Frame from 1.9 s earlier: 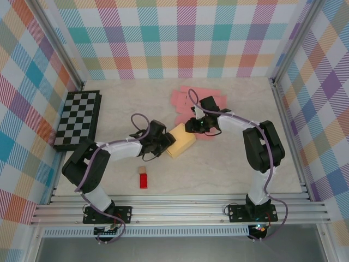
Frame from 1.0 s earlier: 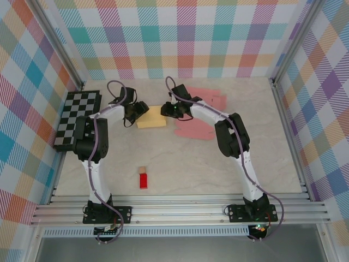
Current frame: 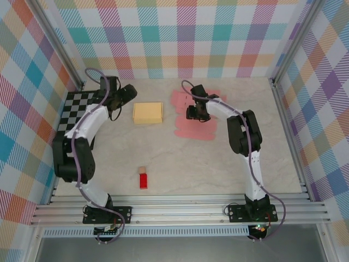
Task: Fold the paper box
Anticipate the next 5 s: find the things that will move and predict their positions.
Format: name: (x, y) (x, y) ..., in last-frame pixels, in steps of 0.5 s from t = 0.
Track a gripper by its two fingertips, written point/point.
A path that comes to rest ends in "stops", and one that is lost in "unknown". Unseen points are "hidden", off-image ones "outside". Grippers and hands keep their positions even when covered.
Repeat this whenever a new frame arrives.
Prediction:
pink paper box blank: (197, 111) (201, 138) (201, 158) (195, 149) (189, 139) (188, 148) stops
robot's left gripper: (122, 100)/(134, 92) (150, 125)/(164, 121) (160, 146)/(173, 144) (174, 141)/(174, 141) (163, 123)/(163, 123) (162, 130)/(162, 130) (164, 131)/(164, 131) stops
robot's right gripper: (189, 117)/(198, 117) (194, 150)/(203, 149) (194, 170)/(202, 169) (184, 150)/(193, 146) (192, 109)/(196, 99) (197, 117)/(197, 107) (200, 127)/(199, 117) (202, 129)/(202, 123) (203, 126)/(203, 121) (203, 128)/(203, 120) (202, 124)/(203, 115)

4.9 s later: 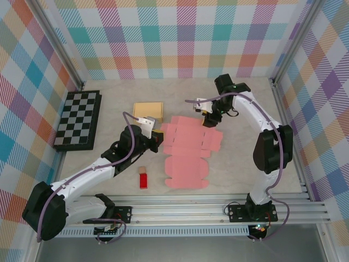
pink paper box blank: (189, 150) (189, 150) (188, 150) (187, 150) (190, 147) (199, 158) (200, 160) (199, 160) (197, 161) (199, 160) (198, 154)
robot's left gripper: (164, 133)/(164, 133) (164, 133)/(164, 133) (164, 133)/(164, 133) (164, 133)/(164, 133) (154, 131)/(163, 134) (146, 127)/(158, 129) (169, 127)/(177, 134) (177, 134)/(184, 143) (185, 136)/(187, 138) (184, 133)/(188, 139) (156, 146)/(166, 148)
robot's right gripper: (203, 124)/(203, 115) (201, 125)/(201, 118) (201, 126)/(200, 120) (199, 124)/(199, 124) (203, 123)/(203, 122) (210, 130)/(210, 130) (208, 129)/(208, 129) (208, 131)/(208, 131) (208, 131)/(208, 131) (208, 131)/(208, 131) (209, 127)/(209, 126)

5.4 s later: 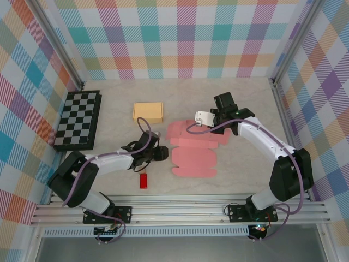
pink paper box blank: (195, 146) (195, 146) (194, 149) (195, 151) (196, 151) (198, 151) (199, 152) stops
robot's left gripper: (158, 152)/(166, 152) (167, 142)/(175, 142) (167, 141)/(177, 142) (167, 140)/(178, 141) (150, 130)/(162, 133) (155, 135)/(164, 137) (167, 138)/(175, 141) (171, 143)/(179, 147) (170, 143)/(179, 148) (152, 146)/(163, 147) (158, 145)/(167, 146)
robot's right gripper: (209, 123)/(209, 123) (208, 125)/(208, 125) (207, 131)/(207, 130) (207, 131)/(207, 131) (204, 126)/(204, 125) (203, 124)/(203, 124) (202, 126)/(202, 126) (200, 129)/(200, 129) stops

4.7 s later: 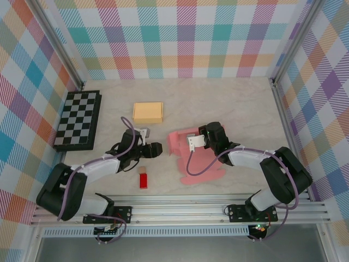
pink paper box blank: (198, 154) (200, 154) (200, 154) (201, 154) (200, 154) (196, 151) (187, 143) (178, 136) (178, 135) (181, 135) (183, 135)
robot's left gripper: (151, 147)/(161, 147) (164, 142)/(172, 144) (170, 144)/(178, 145) (172, 143)/(180, 144) (176, 144)/(184, 146) (176, 146)/(183, 147) (155, 135)/(166, 138) (125, 131)/(139, 129) (135, 132)/(146, 131) (131, 125)/(141, 124) (149, 124)/(157, 125)
robot's right gripper: (200, 129)/(200, 129) (200, 129)/(200, 129) (200, 129)/(200, 129) (200, 129)/(200, 129) (200, 129)/(200, 129) (200, 130)/(200, 129) (193, 120)/(193, 119) (179, 115)/(179, 114) (183, 119)/(183, 119) (186, 117)/(186, 116) (185, 116)/(185, 116)

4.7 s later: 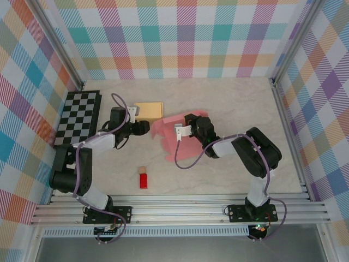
robot's left gripper: (139, 124)/(148, 125) (154, 126)/(161, 128) (160, 132)/(168, 135) (161, 140)/(165, 142) (143, 132)/(155, 133) (147, 139)/(157, 139) (152, 138)/(161, 139) (152, 136)/(161, 137) (157, 135)/(166, 136) (161, 134)/(170, 135) (161, 131)/(170, 133)

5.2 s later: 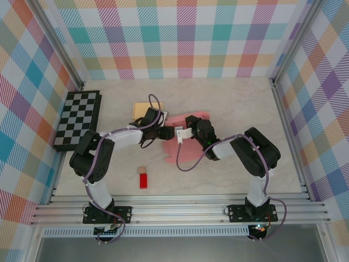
pink paper box blank: (185, 136) (184, 137) (182, 138) (177, 140) (176, 144) (176, 144) (175, 144) (174, 144) (174, 144) (172, 143) (172, 141)
robot's left gripper: (163, 131)/(172, 132) (164, 129)/(170, 130) (163, 127)/(164, 128) (161, 128)/(162, 128) (161, 130)/(161, 130) (162, 132)/(164, 133) (160, 134)/(163, 135) (157, 132)/(163, 134) (155, 127)/(162, 129) (159, 127)/(159, 128) (155, 129)/(156, 129)
robot's right gripper: (186, 118)/(186, 118) (186, 118)/(186, 118) (187, 118)/(187, 118) (194, 117)/(196, 111) (188, 111)/(193, 107) (187, 129)/(193, 124) (186, 128)/(191, 124) (186, 129)/(191, 125) (186, 128)/(191, 124) (185, 128)/(191, 125) (189, 120)/(196, 119)

